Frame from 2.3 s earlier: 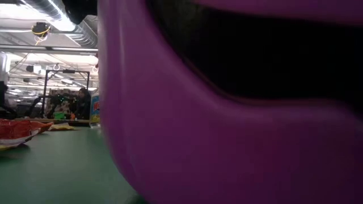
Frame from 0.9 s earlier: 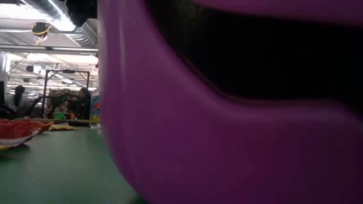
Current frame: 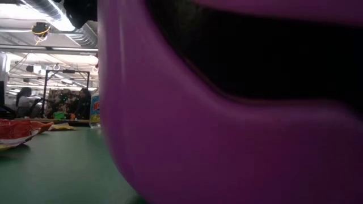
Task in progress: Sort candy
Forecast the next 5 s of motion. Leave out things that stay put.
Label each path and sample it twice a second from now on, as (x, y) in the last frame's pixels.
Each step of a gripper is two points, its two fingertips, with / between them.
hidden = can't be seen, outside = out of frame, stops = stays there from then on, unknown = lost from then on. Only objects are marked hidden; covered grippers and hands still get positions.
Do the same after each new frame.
purple plastic pumpkin bucket: (237, 93) (237, 93) (242, 94) (247, 94) stops

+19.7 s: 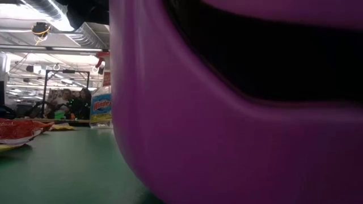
black robot gripper: outside outside outside outside outside outside outside outside (87, 81)/(93, 79) (67, 100)/(75, 100) (68, 119)/(69, 116)

